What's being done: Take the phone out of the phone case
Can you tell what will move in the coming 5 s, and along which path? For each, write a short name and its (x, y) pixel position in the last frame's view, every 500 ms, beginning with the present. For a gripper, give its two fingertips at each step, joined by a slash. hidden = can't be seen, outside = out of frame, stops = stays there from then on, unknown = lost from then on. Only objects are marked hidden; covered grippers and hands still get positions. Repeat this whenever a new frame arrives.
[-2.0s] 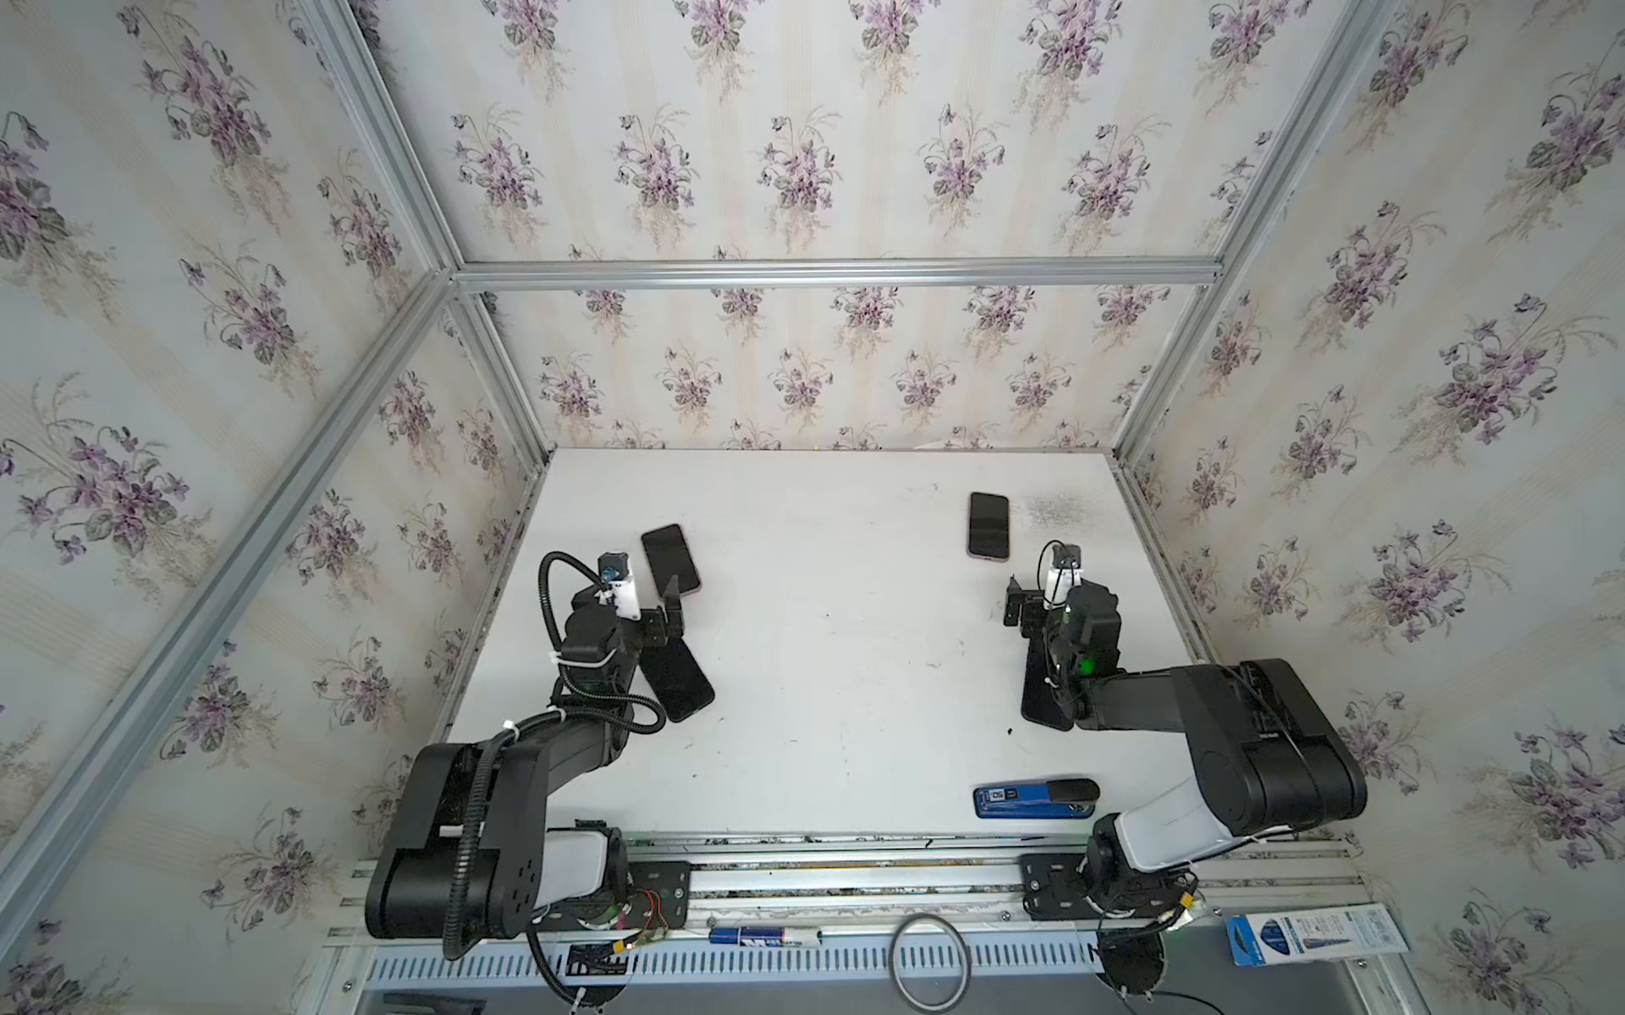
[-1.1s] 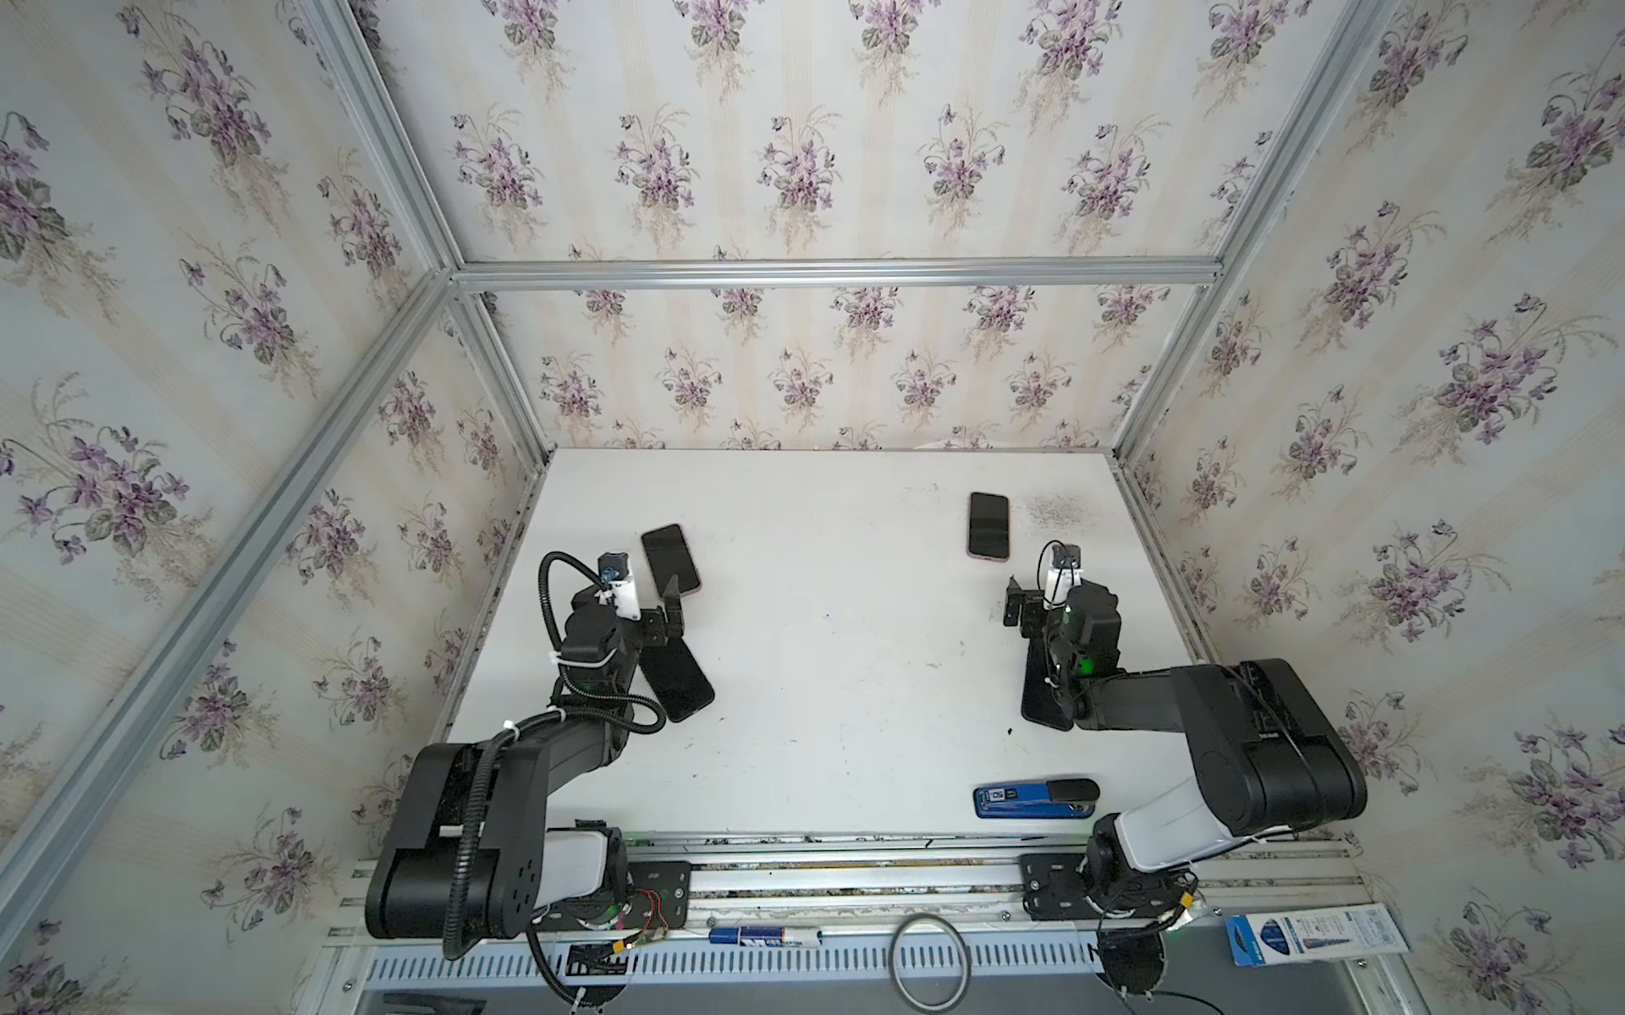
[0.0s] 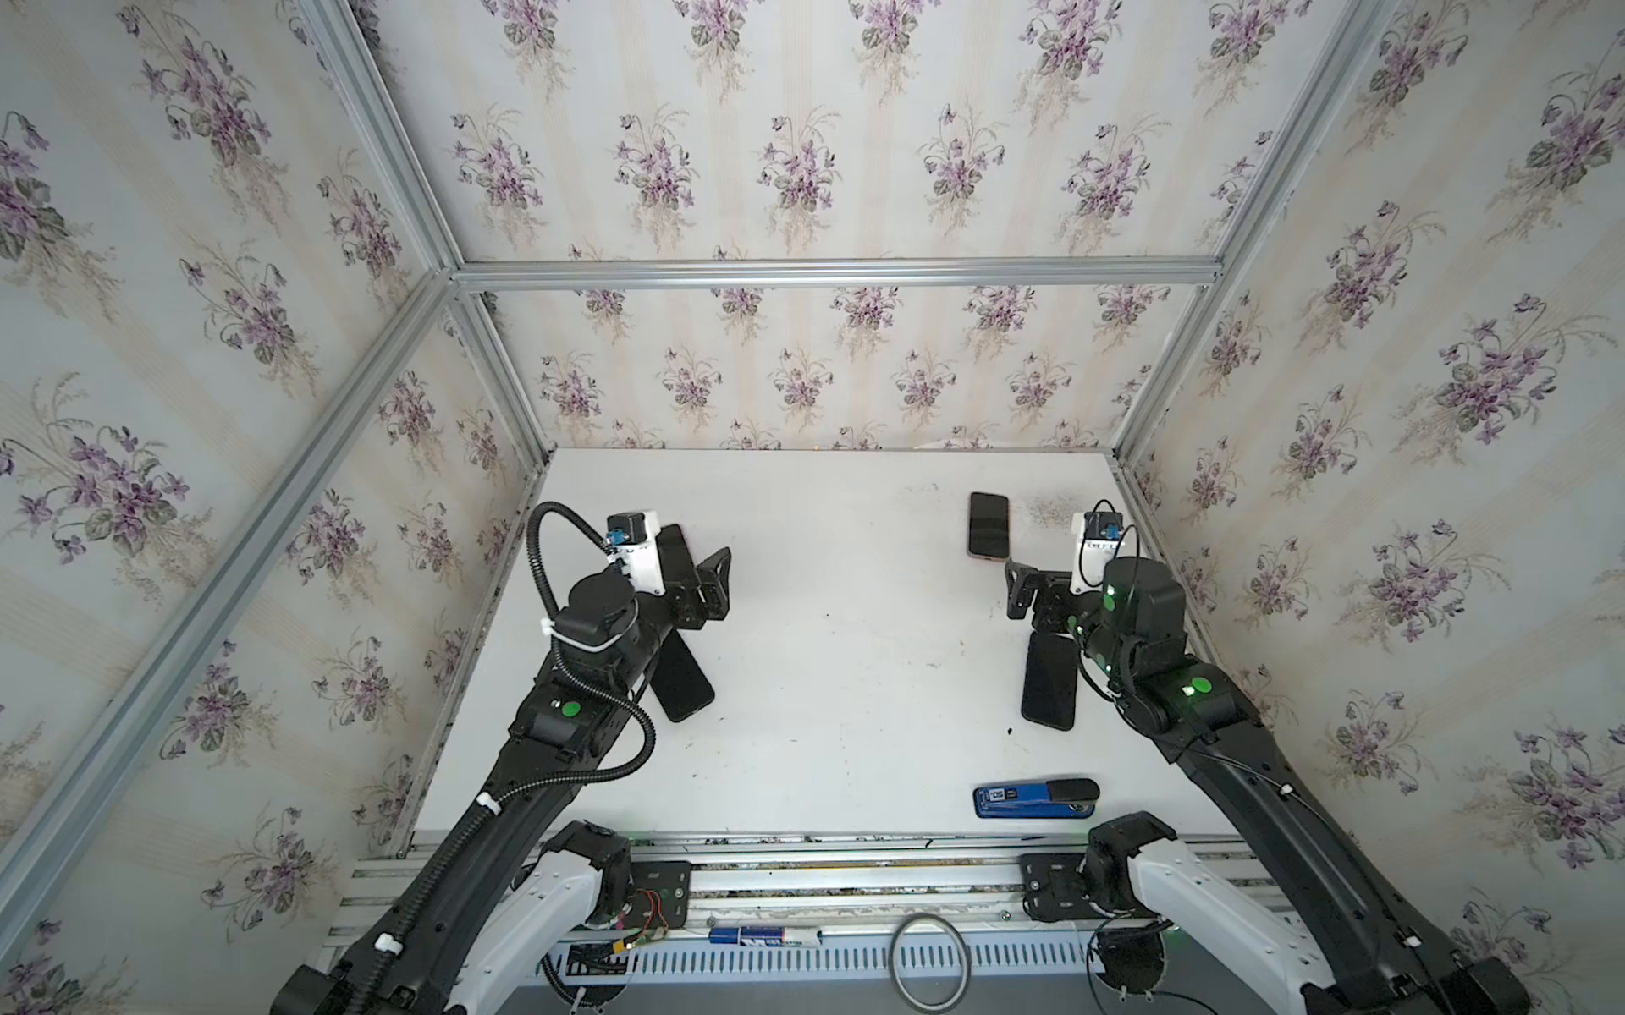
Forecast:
black smartphone: (1049, 680) (1049, 680) (1049, 680) (1049, 680) (1047, 679) (1045, 678) (1038, 675) (1000, 654) (935, 634) (891, 635) (876, 637)
black phone case: (1049, 680) (1049, 680) (1049, 680) (1049, 680) (1047, 679) (1045, 678) (1038, 675) (1000, 654) (935, 634) (891, 635) (876, 637)
robot's left gripper: (665, 553)/(729, 554) (714, 608)/(776, 616) (711, 619)/(774, 628) (711, 623)/(773, 632) (711, 624)/(774, 632) (712, 624)/(775, 633) (715, 625)/(777, 634) (737, 624)/(795, 632) (783, 605)/(832, 610) (818, 606)/(859, 609) (830, 612)/(854, 612)
robot's right gripper: (1009, 566)/(1075, 569) (1020, 648)/(1089, 666) (1010, 690)/(1076, 714) (1016, 691)/(1078, 719) (1013, 693)/(1070, 716) (1019, 694)/(1066, 712) (1014, 691)/(1060, 709) (977, 674)/(1020, 687) (919, 657)/(960, 654) (872, 678)/(911, 657) (857, 689)/(894, 662)

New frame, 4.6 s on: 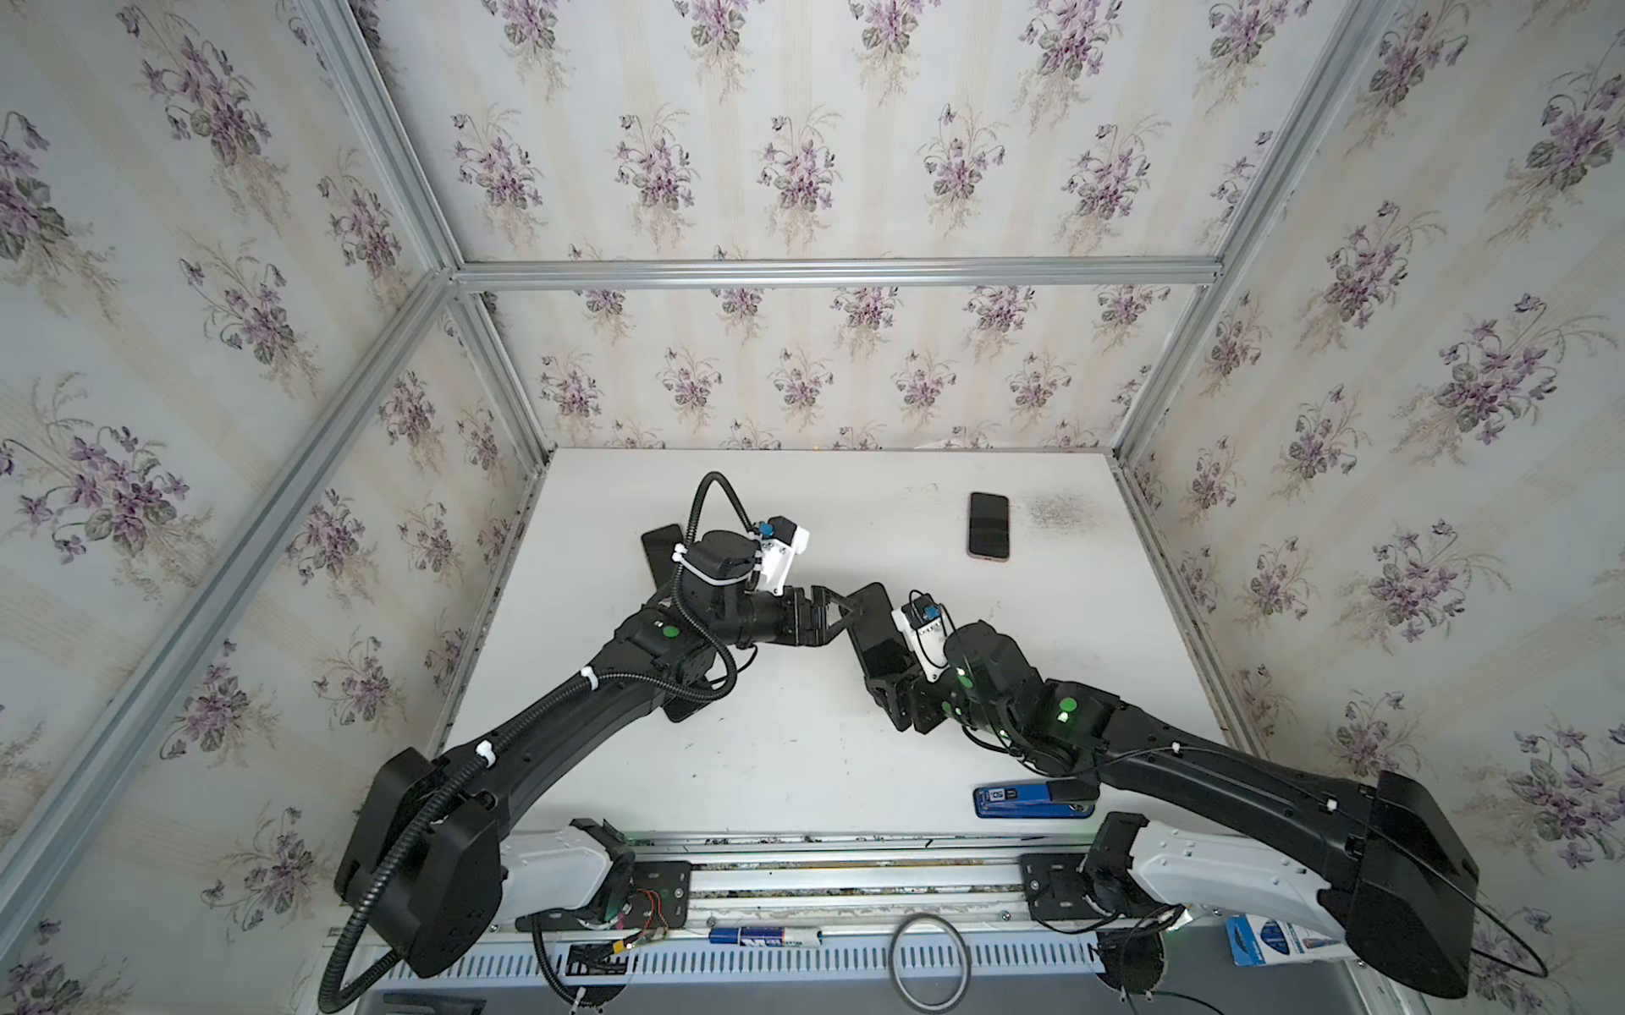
black smartphone: (881, 637) (874, 637) (865, 632) (844, 601) (809, 532) (799, 491) (797, 475) stops
black phone case: (881, 637) (874, 637) (865, 632) (844, 601) (809, 532) (799, 491) (797, 475) stops
robot's left gripper: (822, 610)/(860, 612) (833, 613)/(853, 614) (846, 617)/(849, 617) (821, 586)/(825, 586) (773, 514)/(778, 516) (747, 485)/(750, 486) (746, 469)/(747, 469) stops
robot's right gripper: (864, 682)/(902, 658) (855, 688)/(892, 661) (850, 685)/(886, 657) (849, 673)/(895, 635) (858, 673)/(893, 630) (824, 634)/(838, 596) (863, 562)/(860, 540) (858, 540)/(852, 527) stops

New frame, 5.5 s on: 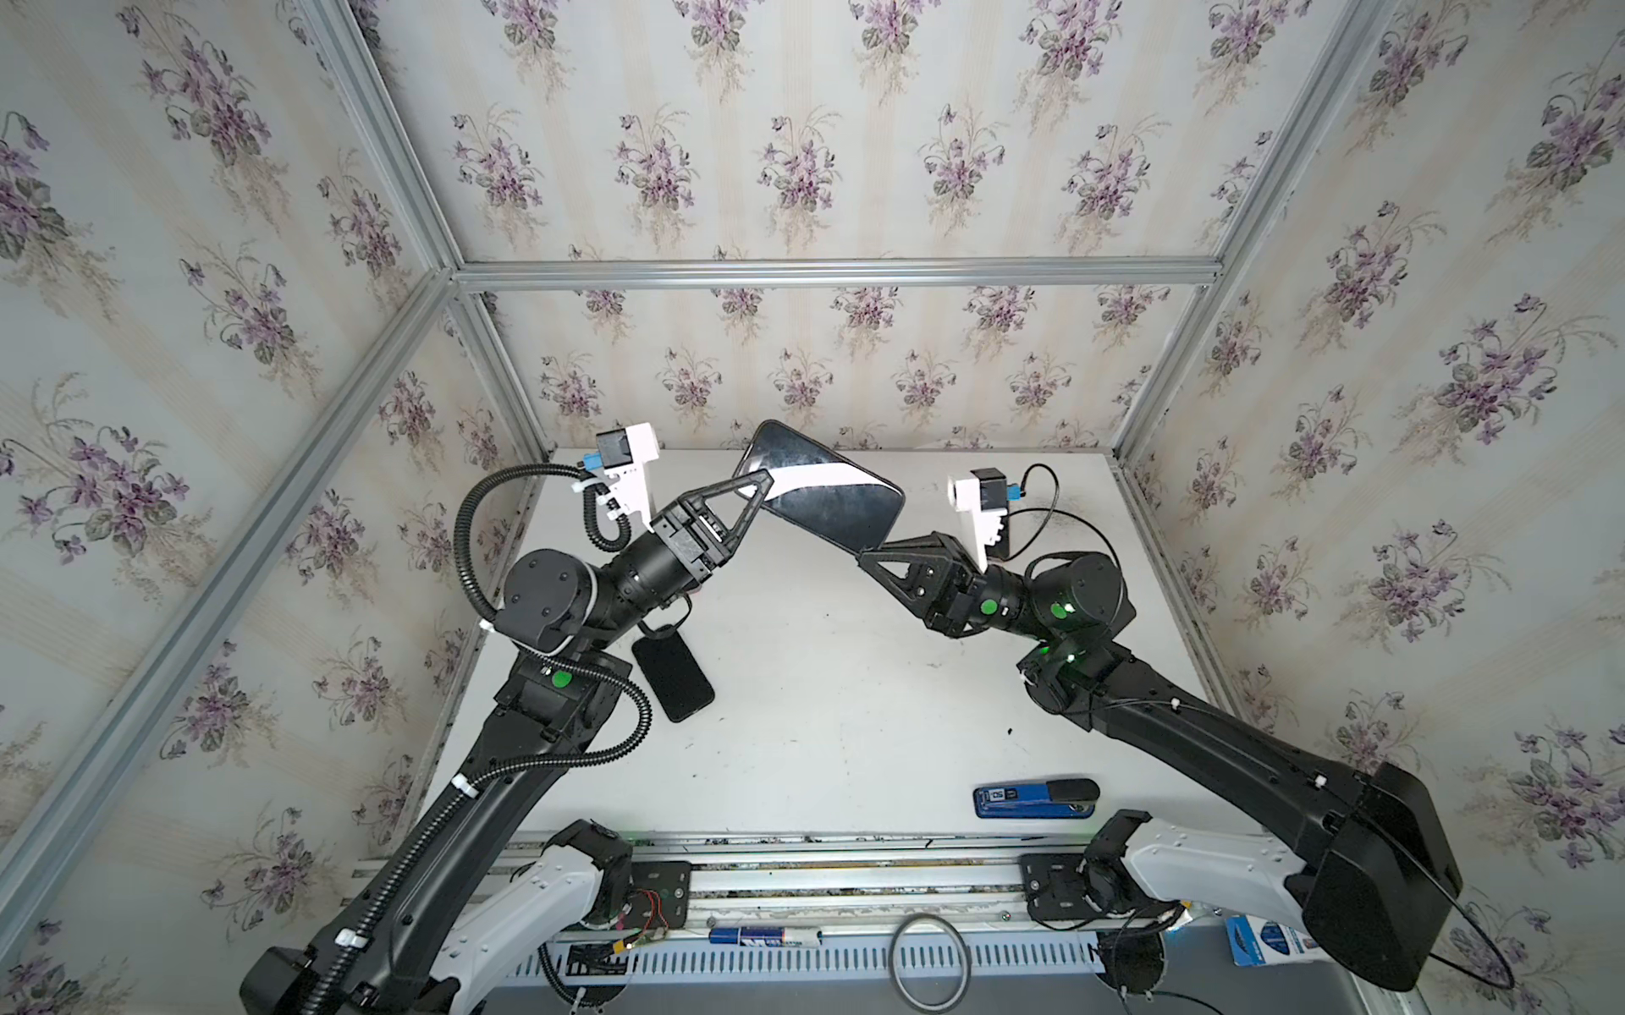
black smartphone: (818, 487) (832, 498) (820, 518) (805, 582) (806, 604) (808, 624) (810, 625) (810, 633) (809, 637) (805, 637) (810, 608)
black phone case: (818, 487) (832, 498) (820, 518) (805, 582) (806, 604) (808, 624) (810, 625) (810, 633) (809, 637) (805, 637) (810, 608)
robot's left gripper: (764, 473)/(765, 473) (782, 476)/(782, 474) (775, 474)/(777, 475) (776, 564)/(779, 571) (784, 595)/(785, 603) (785, 602)/(786, 611) (789, 602)/(789, 611) (790, 605)/(791, 613) (798, 608)/(799, 616) (809, 602)/(809, 610) (814, 566)/(816, 572)
robot's right gripper: (857, 560)/(856, 556) (868, 565)/(868, 562) (899, 590)/(940, 532) (878, 619)/(906, 554) (875, 679)/(873, 627) (868, 683)/(861, 646) (853, 673)/(849, 650) (849, 668)/(847, 660) (839, 685)/(838, 677) (813, 679)/(812, 671) (813, 661)/(815, 637)

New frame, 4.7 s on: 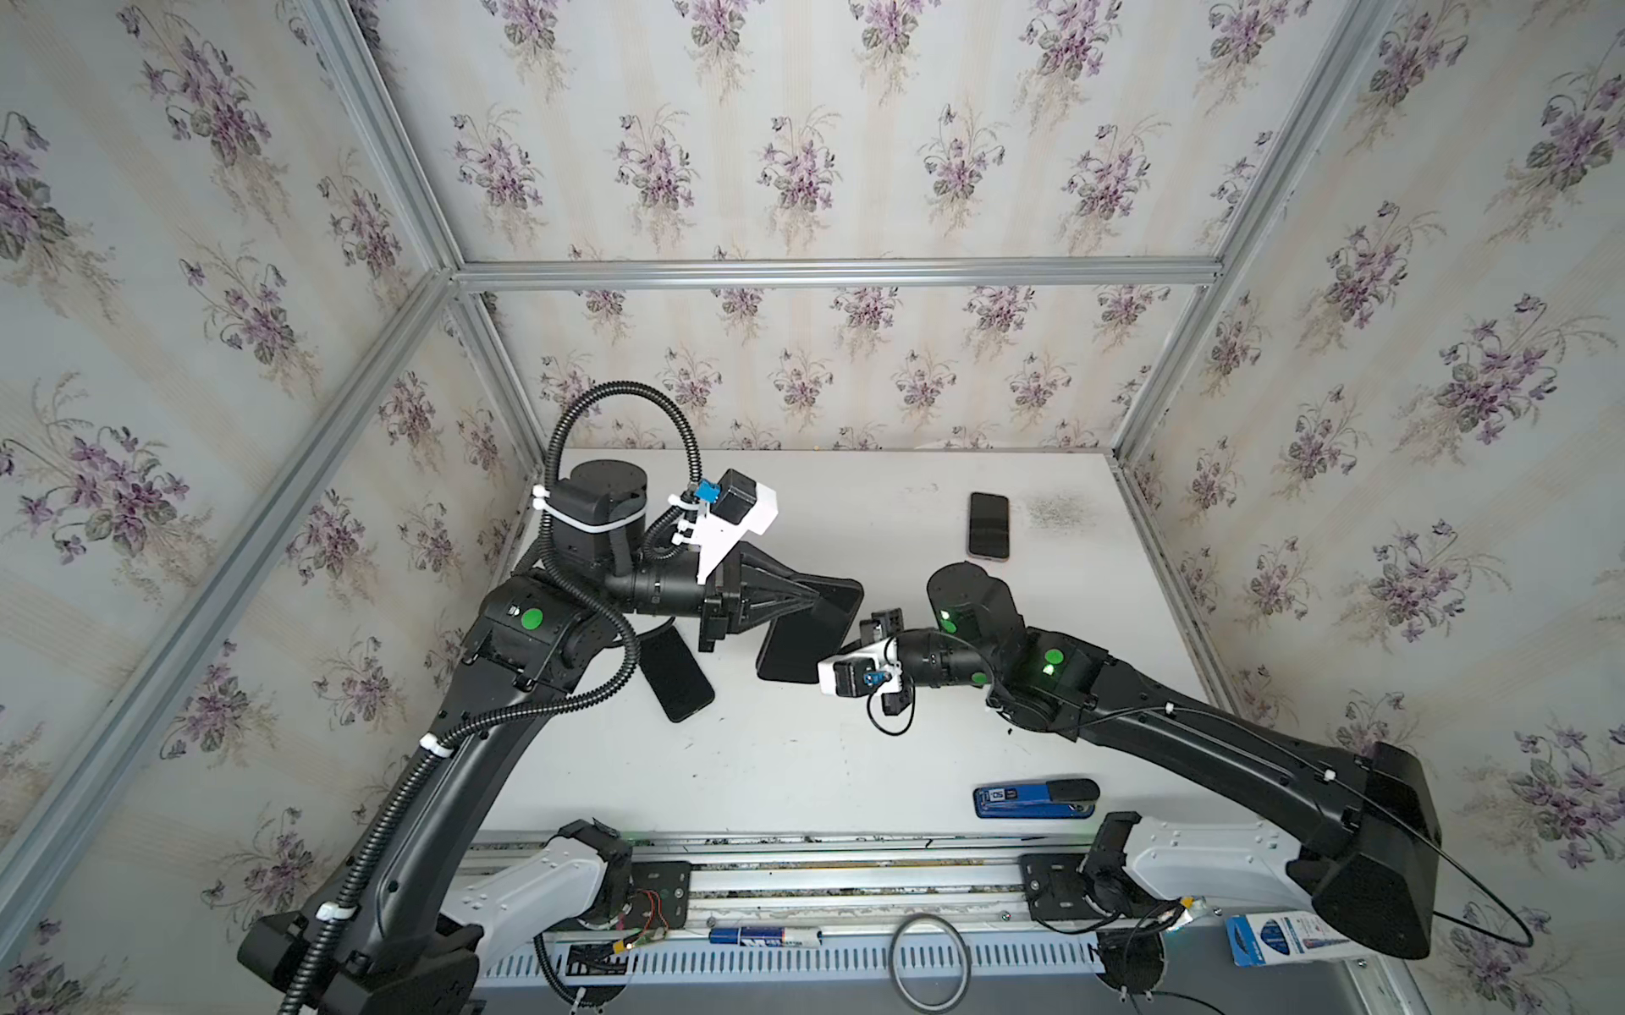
black smartphone: (810, 629) (810, 590) (811, 564) (814, 562) (815, 561) (817, 562) (824, 573) (843, 600) (869, 645) (880, 674) (881, 687)
black phone case: (810, 629) (810, 590) (811, 564) (814, 562) (815, 561) (817, 562) (824, 573) (843, 600) (869, 645) (880, 674) (881, 687)
robot's left gripper: (813, 587)/(814, 594) (807, 545)/(809, 550) (792, 504)/(794, 506) (789, 505)/(791, 506) (791, 506)/(792, 507) (791, 503)/(792, 505) (800, 515)/(801, 516) (826, 542)/(828, 542) (859, 601)/(862, 601) (865, 636)/(868, 635) (863, 650)/(867, 649)
robot's right gripper: (807, 665)/(807, 660) (836, 668)/(847, 625) (872, 665)/(890, 612) (849, 660)/(861, 613) (836, 647)/(849, 602) (835, 622)/(847, 584) (850, 604)/(853, 586) (863, 631)/(864, 630) (886, 681)/(887, 681) (895, 709)/(896, 709) (898, 718)/(899, 718)

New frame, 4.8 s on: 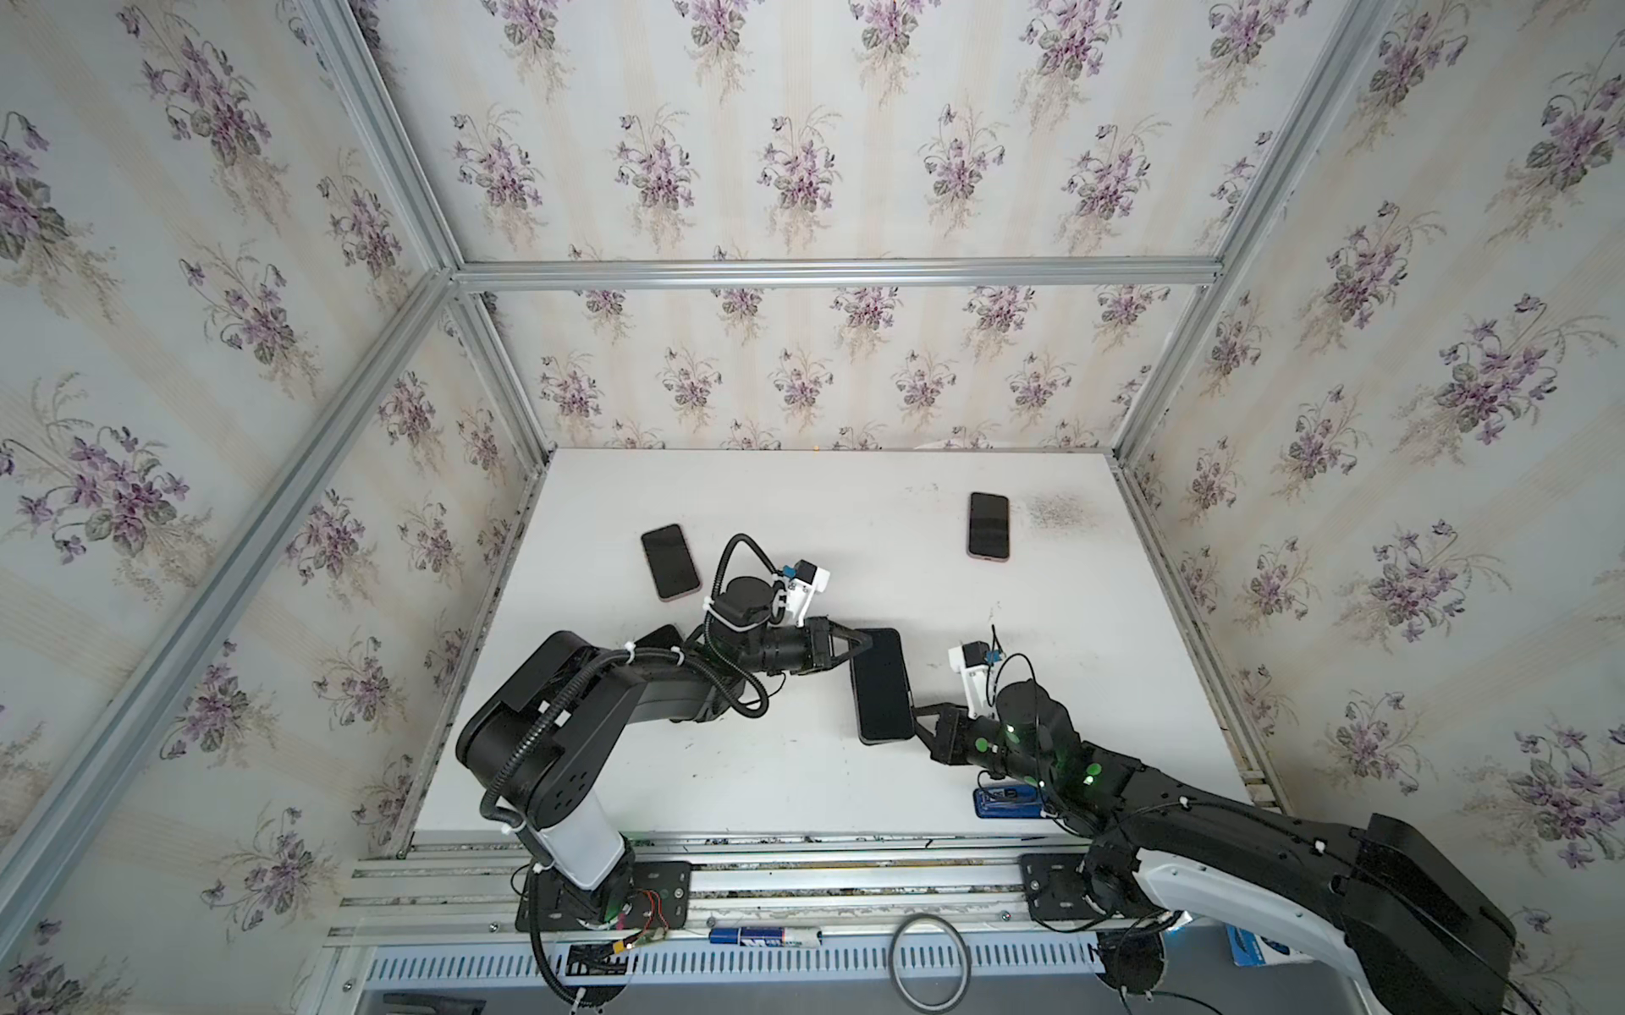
black smartphone: (881, 685) (882, 689) (883, 693) (885, 694) (886, 693) (886, 694) (886, 695) (882, 694) (855, 685) (817, 673) (819, 674)
robot's left gripper: (863, 645)/(867, 644) (861, 655)/(865, 653) (833, 668)/(850, 662) (827, 644)/(867, 646) (843, 668)/(889, 725) (864, 681)/(899, 738) (878, 689)/(897, 721) (885, 695)/(889, 703) (842, 670)/(846, 675) (810, 675)/(813, 680) (822, 687)/(828, 698)

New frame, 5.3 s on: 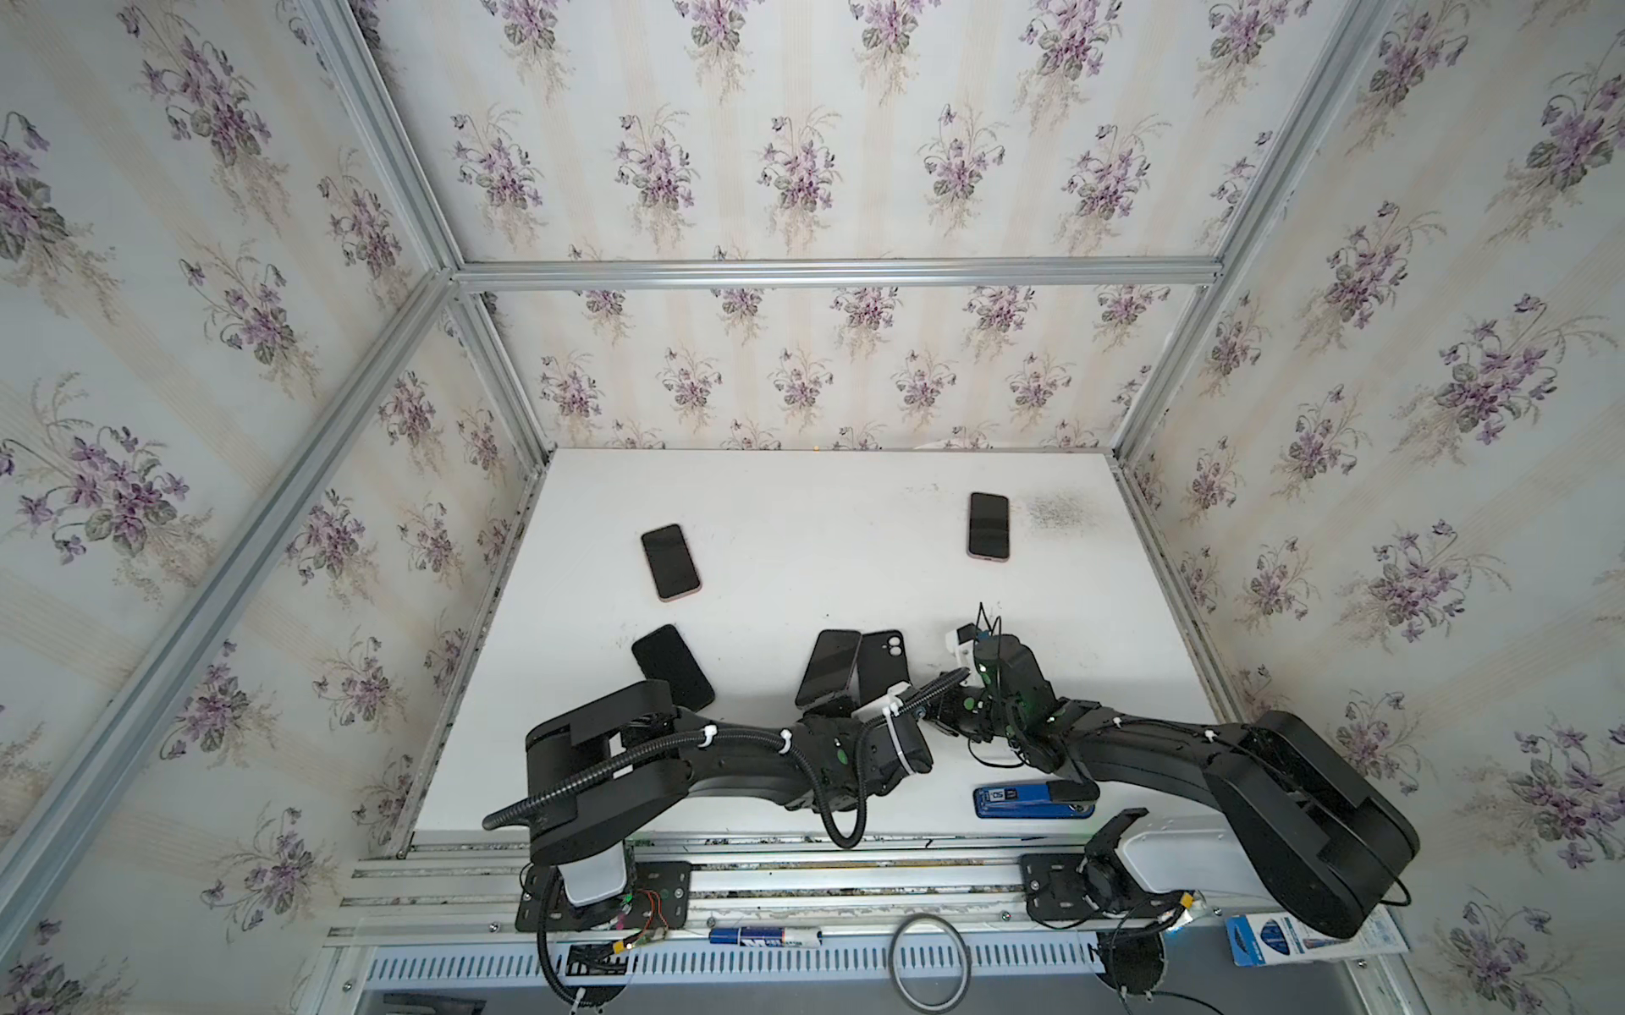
black smartphone: (828, 672) (825, 670) (825, 670) (802, 668) (787, 667) stops
black phone case: (884, 678) (894, 675) (883, 670) (853, 666) (835, 665) stops
robot's left gripper: (836, 696)/(840, 706) (839, 694)/(855, 726) (797, 648)/(851, 695) (742, 632)/(810, 664) (733, 637)/(802, 667) (734, 628)/(803, 659) (752, 615)/(817, 643) (768, 623)/(828, 652) stops
robot's right gripper: (900, 700)/(900, 700) (909, 699)/(910, 700) (909, 704)/(909, 705) (866, 690)/(866, 690) (841, 686)/(857, 692) (878, 670)/(926, 674) (963, 589)/(1026, 595) (947, 538)/(1001, 541) (965, 544)/(1018, 548) stops

